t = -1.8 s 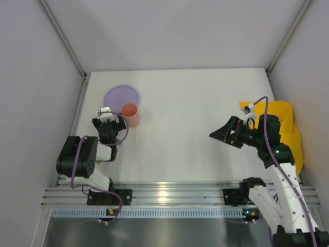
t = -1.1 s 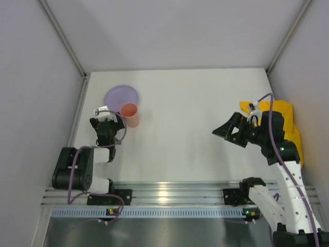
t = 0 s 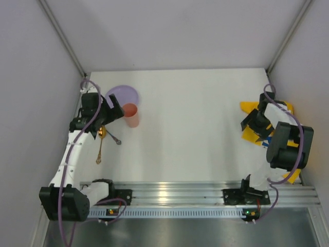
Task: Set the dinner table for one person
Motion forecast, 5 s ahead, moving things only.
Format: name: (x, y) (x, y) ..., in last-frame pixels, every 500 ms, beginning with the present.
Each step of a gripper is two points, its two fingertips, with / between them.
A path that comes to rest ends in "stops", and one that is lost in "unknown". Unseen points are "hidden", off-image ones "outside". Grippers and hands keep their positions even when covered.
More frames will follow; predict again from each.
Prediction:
yellow Pikachu placemat: (273, 136) (267, 135) (249, 137) (229, 141) (229, 143) (230, 143) (210, 140) (193, 137) stops
robot's left gripper: (107, 119)/(123, 111) (101, 116)/(118, 108) (115, 106)/(133, 101) (141, 116)/(160, 115) (166, 125)/(182, 128) (188, 125)/(195, 127) (178, 125)/(178, 125) (151, 135)/(151, 135) (134, 117)/(152, 114) (97, 120)/(114, 111) (109, 115)/(123, 109)
robot's right gripper: (244, 131)/(257, 141) (248, 138)/(248, 138) (179, 131)/(192, 134) (188, 127)/(206, 131) (226, 124)/(246, 131) (234, 132)/(255, 141) (229, 134)/(249, 141) (221, 132)/(240, 138) (222, 135)/(242, 140) (223, 137)/(243, 141) (222, 138)/(241, 142)

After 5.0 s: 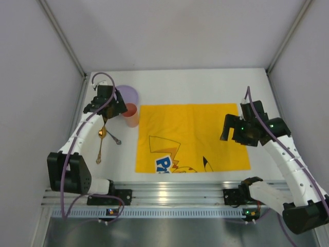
pink cup: (130, 115) (134, 105) (148, 104) (168, 116) (183, 112) (214, 102) (226, 104) (225, 108) stops
purple plate: (121, 99) (121, 99) (121, 99) (121, 99) (121, 99) (121, 99) (121, 99) (121, 99) (125, 98) (141, 96) (173, 113)
robot's left gripper: (108, 115)/(123, 109) (120, 106)/(120, 106) (147, 105)/(148, 105) (157, 114)/(158, 114) (155, 107)/(174, 107) (119, 111)/(134, 103) (111, 112)/(122, 103) (113, 116)/(123, 106) (113, 111)/(120, 104) (121, 105)/(121, 105) (157, 115)/(157, 115)
robot's right gripper: (222, 138)/(241, 142) (209, 123)/(227, 128) (166, 92)/(182, 93) (171, 115)/(180, 115) (185, 113)/(186, 112) (230, 98)/(231, 98) (233, 109)/(233, 109) (224, 102)/(238, 107) (236, 90)/(252, 97) (235, 98)/(251, 105) (236, 97)/(253, 105)

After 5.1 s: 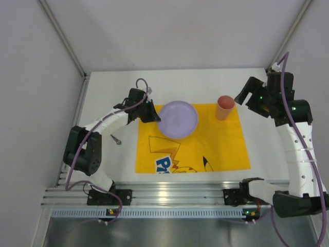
purple plate: (177, 119) (184, 129) (188, 137) stops
gold spoon: hidden hidden (101, 144) (101, 144) (101, 144) (102, 141) (107, 120) (157, 105) (185, 96) (187, 96) (193, 101)
robot's left gripper: (160, 120)/(160, 120) (161, 131)/(176, 129) (102, 129)/(116, 120) (91, 143)/(103, 133) (99, 145)/(104, 142) (102, 141)/(102, 141) (101, 125)/(101, 125) (159, 101)/(159, 101) (186, 92)/(186, 92) (186, 95)/(186, 95) (190, 98)/(191, 98)
robot's right gripper: (236, 99)/(253, 107) (235, 109)/(253, 116) (232, 114)/(250, 120) (229, 115)/(247, 121) (227, 120)/(245, 126) (228, 120)/(245, 126) (224, 115)/(241, 121) (190, 117)/(197, 121) (182, 118)/(190, 121) (184, 116)/(195, 118) (187, 120)/(188, 120)

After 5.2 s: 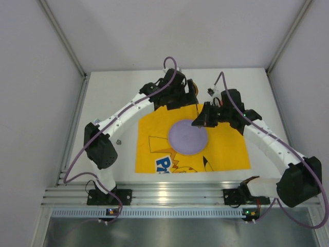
gold spoon: (196, 104) (207, 128) (217, 137) (216, 139) stops
iridescent fork: (108, 132) (108, 132) (108, 132) (108, 132) (108, 132) (108, 131) (107, 129) (111, 126) (138, 130) (154, 139) (157, 140)
robot's left gripper: (180, 107)/(196, 102) (141, 119)/(157, 112) (129, 122)/(145, 114) (118, 123)/(133, 114) (108, 133)/(122, 123) (102, 137)/(113, 129) (105, 127)/(105, 127) (104, 119)/(104, 119) (138, 123)/(138, 123) (154, 134)/(155, 133) (152, 124)/(163, 122)
robot's right gripper: (193, 124)/(193, 124) (212, 147)/(212, 147) (216, 151)/(216, 151) (210, 150)/(216, 154) (219, 142)/(226, 146) (223, 145)/(231, 148) (225, 143)/(233, 146) (230, 121)/(241, 123) (229, 138)/(241, 141) (230, 144)/(242, 147) (223, 138)/(241, 143)

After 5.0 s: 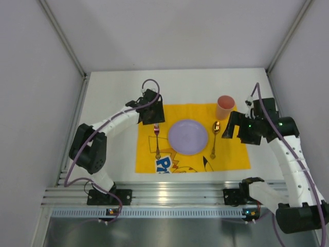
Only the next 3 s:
robot's left gripper: (152, 122)/(163, 121) (135, 124)/(150, 122) (114, 125)/(130, 124) (105, 131)/(122, 128) (100, 131)/(115, 127) (107, 128)/(120, 126) (107, 121)/(123, 119)
robot's right gripper: (223, 136)/(242, 141) (238, 140)/(257, 146) (234, 147)/(251, 153) (231, 147)/(248, 151) (230, 148)/(248, 152) (231, 151)/(250, 155) (229, 150)/(247, 154)

